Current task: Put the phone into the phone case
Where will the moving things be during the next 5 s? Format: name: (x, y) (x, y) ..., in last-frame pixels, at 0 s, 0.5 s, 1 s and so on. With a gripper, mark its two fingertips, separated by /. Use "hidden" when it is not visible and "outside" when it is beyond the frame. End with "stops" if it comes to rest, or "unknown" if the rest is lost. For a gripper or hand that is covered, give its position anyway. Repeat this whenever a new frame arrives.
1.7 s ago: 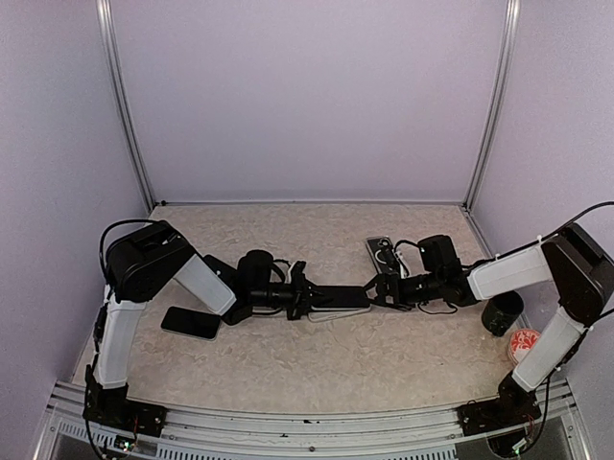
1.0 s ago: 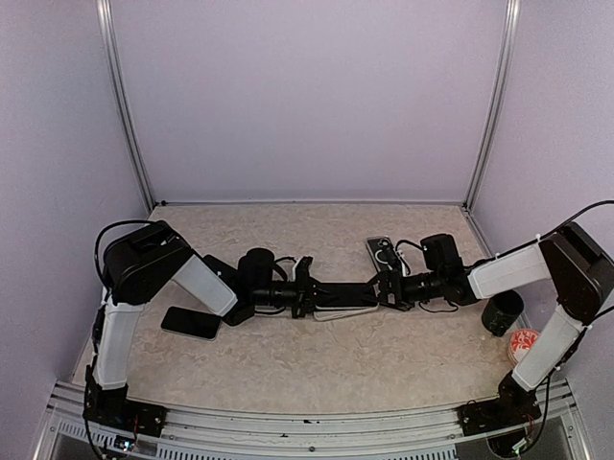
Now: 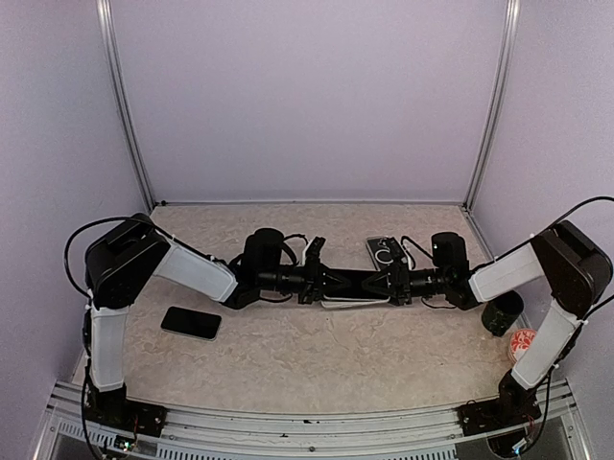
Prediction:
black smartphone: (355, 285) (358, 281) (360, 279) (360, 280) (360, 280) (360, 282) (360, 279) (362, 277) stops
white-edged phone case: (355, 290) (358, 286) (360, 283) (360, 283) (360, 283) (360, 284) (360, 280) (362, 278) stops
robot's left gripper: (348, 287)/(349, 285) (352, 284)/(353, 283) (353, 281)/(354, 279) (346, 280)/(350, 275) (331, 274)/(337, 268) (310, 270)/(321, 261) (316, 273)/(326, 263) (329, 273)/(336, 265) (334, 270)/(336, 267) (335, 271)/(336, 269) (335, 274)/(341, 269)
robot's right gripper: (362, 285)/(366, 292) (366, 286)/(366, 291) (368, 282)/(367, 286) (368, 282)/(367, 285) (368, 284)/(368, 286) (368, 285)/(368, 286) (370, 283)/(369, 284) stops

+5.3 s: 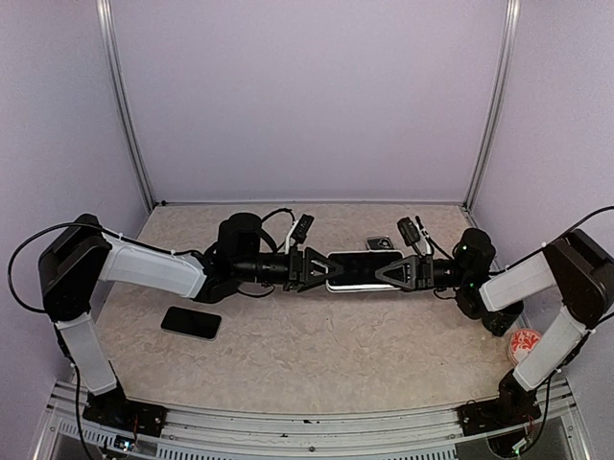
black smartphone: (366, 270) (367, 270) (368, 270) (368, 275) (366, 277) (364, 279) stops
white-edged phone case: (366, 271) (367, 270) (368, 270) (368, 275) (366, 278) (364, 280) stops
robot's left gripper: (335, 277)/(342, 271) (337, 279)/(341, 276) (340, 280)/(341, 278) (338, 282)/(343, 278) (340, 282)/(344, 279) (341, 281)/(342, 280) (340, 285)/(341, 284) (338, 288)/(340, 287) stops

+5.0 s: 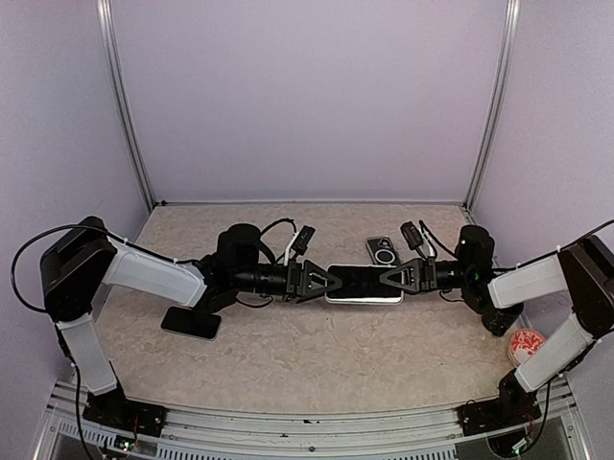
black smartphone: (365, 284) (384, 258) (414, 241) (442, 237) (450, 239) (438, 238) (435, 239) (433, 240) stops
white-edged phone case: (365, 285) (384, 259) (414, 242) (442, 238) (450, 240) (438, 239) (435, 240) (433, 241) stops
robot's left gripper: (334, 289)/(340, 284) (327, 290)/(337, 281) (324, 291)/(335, 282) (321, 287)/(331, 279) (317, 291)/(328, 283) (314, 290)/(324, 283) stops
robot's right gripper: (381, 278)/(380, 279) (400, 255)/(400, 256) (427, 238)/(428, 239) (454, 235)/(456, 237) (458, 237)/(460, 240) (444, 234)/(445, 237) (441, 232)/(442, 238) (438, 234)/(442, 245) (438, 238)/(444, 250) (439, 240)/(446, 252) (438, 246)/(446, 257)

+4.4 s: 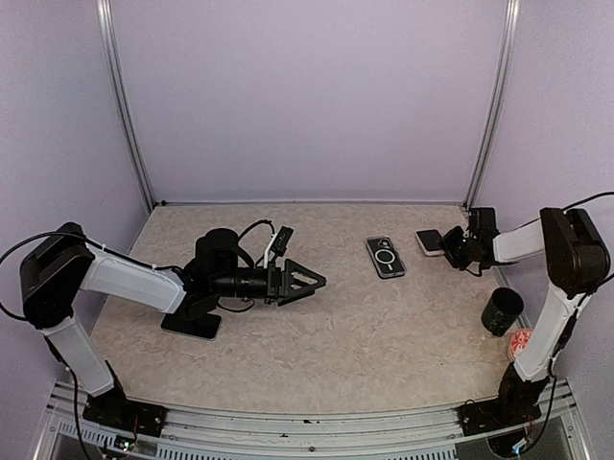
robot's right gripper: (439, 241)/(446, 252) (438, 245)/(446, 256) (438, 251)/(446, 263) (437, 248)/(446, 260) (426, 227)/(438, 239) (402, 242)/(416, 252) (400, 247)/(415, 256) (402, 252)/(418, 260) (402, 252)/(419, 259) (394, 250)/(409, 256) (389, 254)/(396, 257)

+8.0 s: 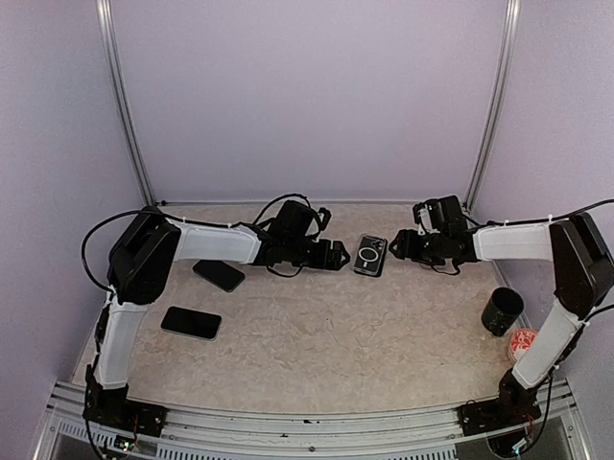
clear case with white ring: (369, 255) (367, 255) (365, 255) (352, 252) (349, 251) (349, 251) (350, 252) (350, 252) (352, 251) (354, 260) (357, 295)
black phone case: (370, 256) (368, 256) (366, 256) (353, 254) stops
robot's left gripper: (321, 258)/(348, 260) (326, 258)/(352, 262) (330, 258)/(354, 263) (317, 263)/(337, 265) (316, 249)/(334, 250) (319, 256)/(335, 258) (325, 256)/(330, 257) (326, 255)/(327, 255) (324, 258)/(325, 258) (326, 261)/(327, 261) (330, 296)/(331, 297)
robot's right gripper: (390, 248)/(409, 253) (378, 253)/(397, 258) (367, 252)/(383, 257) (352, 257)/(367, 260) (354, 257)/(368, 259) (355, 256)/(370, 259) (356, 257)/(371, 260) (356, 257)/(372, 260) (362, 241)/(379, 244) (378, 245)/(396, 248) (394, 249)/(412, 251)

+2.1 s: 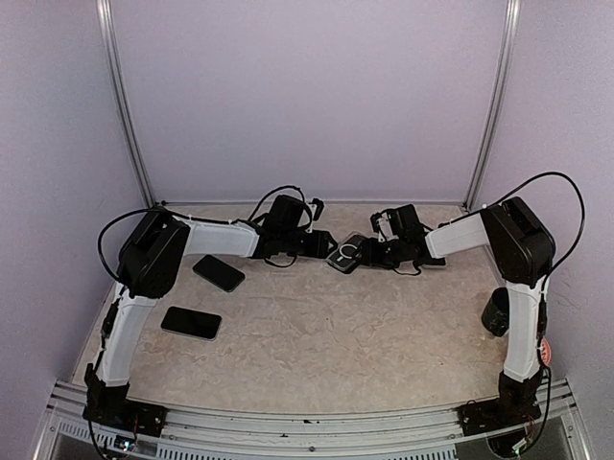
clear case with white ring: (349, 251) (350, 251) (350, 252) (351, 252) (353, 251) (355, 268) (357, 303) (358, 327) stops
robot's left gripper: (319, 246)/(336, 247) (319, 257)/(333, 259) (326, 256)/(328, 256) (326, 255)/(327, 256) (326, 253)/(327, 253) (328, 269)/(328, 270) (333, 302)/(333, 303) (329, 311)/(332, 314) (308, 297)/(320, 305) (250, 257)/(280, 256) (209, 262)/(238, 247)
robot's right gripper: (354, 256)/(369, 259) (355, 257)/(370, 260) (356, 258)/(371, 261) (358, 256)/(374, 259) (365, 238)/(382, 242) (384, 238)/(402, 241) (396, 253)/(414, 254) (397, 260)/(414, 261) (395, 264)/(414, 266) stops

